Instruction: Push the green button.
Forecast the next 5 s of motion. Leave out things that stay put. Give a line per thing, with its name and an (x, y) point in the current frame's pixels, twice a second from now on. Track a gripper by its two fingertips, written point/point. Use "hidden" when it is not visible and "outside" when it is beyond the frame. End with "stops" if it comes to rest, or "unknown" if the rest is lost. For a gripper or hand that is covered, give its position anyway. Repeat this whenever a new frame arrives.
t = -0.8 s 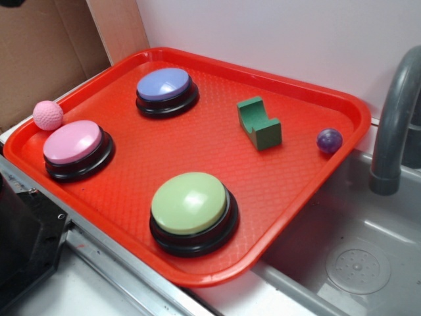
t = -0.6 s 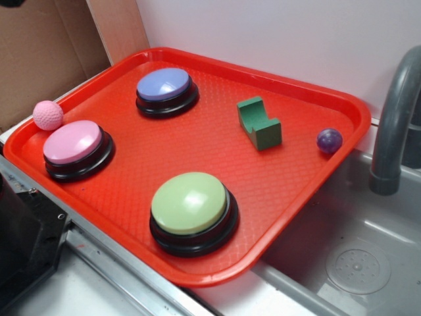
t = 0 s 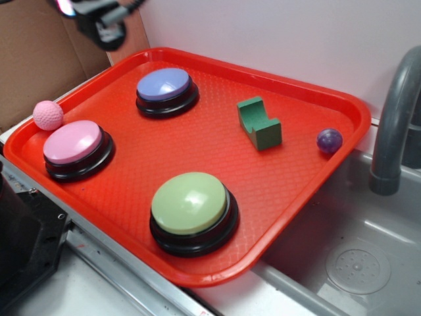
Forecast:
robot's right gripper: (89, 25)/(119, 49) (171, 119)/(196, 157) (145, 160)/(162, 198) (144, 159)/(161, 198) (144, 181)/(171, 225) (147, 178)/(169, 217) (186, 183)/(208, 221) (169, 171)/(191, 209) (142, 161)/(165, 195) (136, 148)/(158, 183) (125, 135)/(148, 170)

